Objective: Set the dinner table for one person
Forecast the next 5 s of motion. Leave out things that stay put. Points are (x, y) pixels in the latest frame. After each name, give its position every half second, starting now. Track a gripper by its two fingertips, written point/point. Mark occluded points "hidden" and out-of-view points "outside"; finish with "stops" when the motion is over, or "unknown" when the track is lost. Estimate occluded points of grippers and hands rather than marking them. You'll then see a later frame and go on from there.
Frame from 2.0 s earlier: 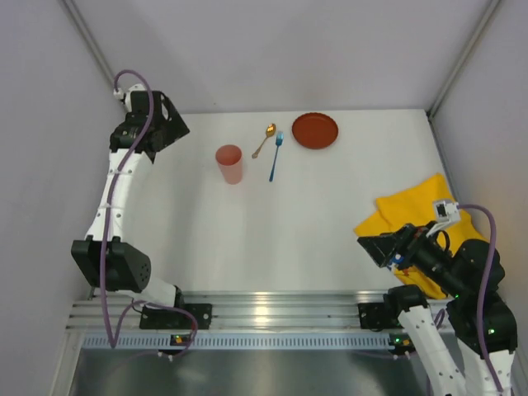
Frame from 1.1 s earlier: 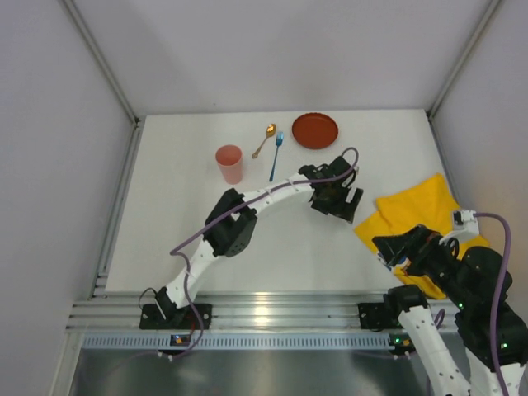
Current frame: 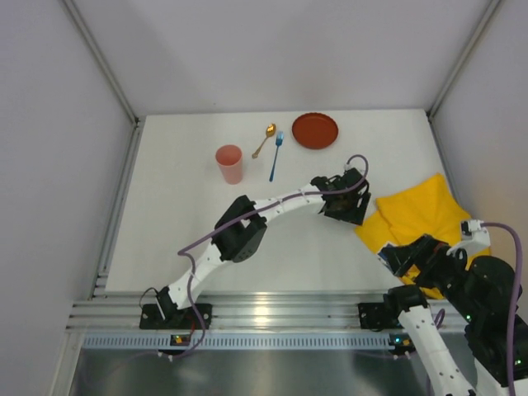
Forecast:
yellow cloth placemat: (423, 233) (423, 233) (418, 233) (346, 232) (332, 234) (325, 233) (309, 228) (292, 227) (289, 233) stops
robot's left gripper: (341, 218)/(361, 224) (364, 229)/(381, 234) (369, 238)/(369, 238) (286, 222)/(286, 222) (266, 241)/(266, 241) (264, 244)/(264, 244) (223, 241)/(223, 241) (203, 263)/(203, 263) (195, 243)/(222, 230) (219, 209)/(244, 206) (233, 195)/(246, 193)
robot's right gripper: (384, 248)/(409, 255) (382, 247)/(409, 254) (375, 244)/(402, 251) (351, 230)/(377, 239) (345, 209)/(371, 216) (351, 211)/(357, 212) (370, 208)/(370, 208) (365, 215)/(365, 215) (350, 202)/(378, 204) (350, 230)/(379, 236) (341, 237)/(368, 246)

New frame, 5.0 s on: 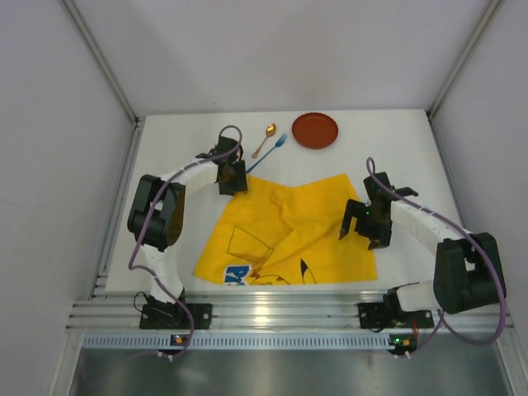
yellow cloth placemat: (289, 233) (285, 234) (279, 237) (280, 230) (285, 228) stops
pink cup: (232, 162) (234, 157) (228, 170) (226, 168) (229, 156) (231, 146) (234, 143) (237, 146) (239, 149) (311, 187) (307, 196)
robot's left gripper: (235, 194)/(247, 193) (243, 197)/(243, 197) (213, 206)/(213, 206) (209, 188)/(209, 188) (190, 184)/(211, 179) (189, 147)/(208, 139) (219, 128)/(232, 120) (231, 135)/(236, 132) (233, 128)/(236, 127) (325, 183)/(326, 184) (309, 188)/(326, 198)
robot's right gripper: (341, 238)/(367, 247) (348, 252)/(350, 253) (350, 252)/(350, 252) (355, 251)/(355, 251) (347, 229)/(373, 238) (346, 220)/(372, 229) (348, 223)/(374, 233) (347, 227)/(373, 237) (344, 225)/(370, 234) (343, 213)/(369, 221) (345, 210)/(370, 218)

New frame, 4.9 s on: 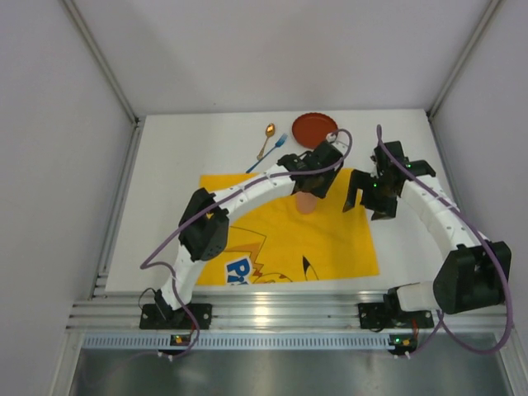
pink cup: (307, 196) (308, 196) (309, 196) (317, 180) (344, 174) stops
blue fork: (268, 153) (268, 153) (268, 153) (268, 153) (268, 153) (268, 153) (268, 153) (268, 153) (265, 150) (253, 147) (227, 123)
gold spoon: (266, 141) (266, 141) hidden (266, 141) (266, 141) (266, 141) (266, 141) (266, 141) (266, 141) hidden (254, 135)
robot's left gripper: (317, 187)/(324, 191) (307, 172)/(335, 185) (263, 166)/(294, 173) (230, 180)/(261, 181) (249, 154)/(276, 155) (263, 142)/(287, 145) (259, 148)/(279, 151) (265, 149)/(277, 151) (266, 149)/(267, 149) (254, 142)/(254, 142) (228, 96)/(228, 96)
robot's right gripper: (344, 211)/(370, 218) (342, 205)/(367, 213) (311, 188)/(334, 194) (329, 185)/(329, 185) (359, 171)/(359, 171) (357, 175)/(357, 175) (343, 172)/(369, 179) (349, 185)/(375, 191) (350, 186)/(376, 192) (349, 189)/(377, 195) (343, 189)/(372, 194)

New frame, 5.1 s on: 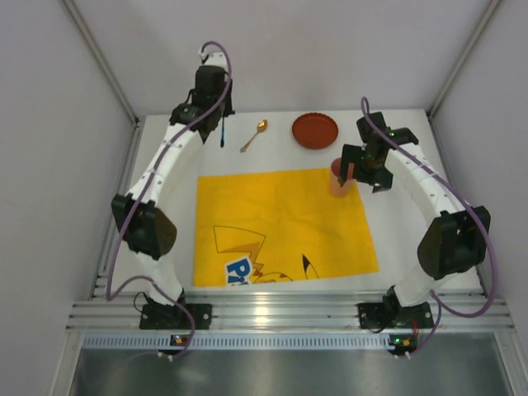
blue fork: (224, 120) (213, 222) (215, 240) stops
gold spoon: (254, 135) (254, 135) (254, 135) (254, 135) (254, 135) (255, 136) (258, 138) (260, 142) (283, 156) (328, 209) (345, 226)
robot's left gripper: (224, 103)/(224, 103) (210, 227)/(211, 227) (215, 231)/(216, 231) (212, 184)/(234, 183) (246, 121)/(266, 118) (253, 129)/(270, 128) (256, 136)/(259, 137) (254, 140)/(254, 140) (249, 127)/(249, 127) (330, 208)/(330, 208) (344, 227)/(344, 227)
robot's right gripper: (342, 186)/(371, 191) (337, 160)/(365, 167) (347, 186)/(376, 193) (351, 204)/(380, 211) (353, 208)/(383, 217) (353, 205)/(383, 213) (356, 202)/(386, 210) (356, 203)/(385, 209) (356, 197)/(385, 204) (366, 204)/(396, 213) (377, 227)/(408, 236)

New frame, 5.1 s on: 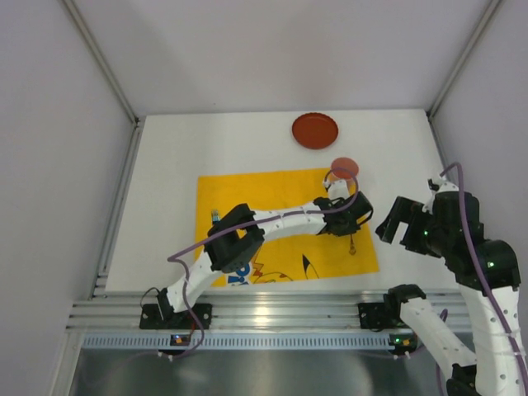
dark red plate: (315, 130) (315, 130) (315, 130) (315, 130) (316, 130) (312, 129) (287, 135) (289, 200) (286, 229) (280, 229) (280, 229)
robot's left gripper: (351, 228)/(352, 228) (342, 196)/(369, 195) (275, 117)/(296, 110) (286, 135)/(305, 131) (295, 138)/(302, 136) (294, 138)/(294, 138) (261, 125)/(261, 125) (261, 202)/(261, 202) (261, 220)/(261, 220) (235, 204)/(264, 205) (191, 189)/(224, 187)
robot's right gripper: (378, 230)/(409, 239) (371, 232)/(401, 242) (368, 213)/(399, 223) (367, 213)/(398, 223) (375, 212)/(406, 222) (377, 212)/(408, 221) (371, 207)/(402, 216) (365, 214)/(395, 222) (369, 227)/(399, 235) (369, 223)/(398, 230) (367, 229)/(389, 231)

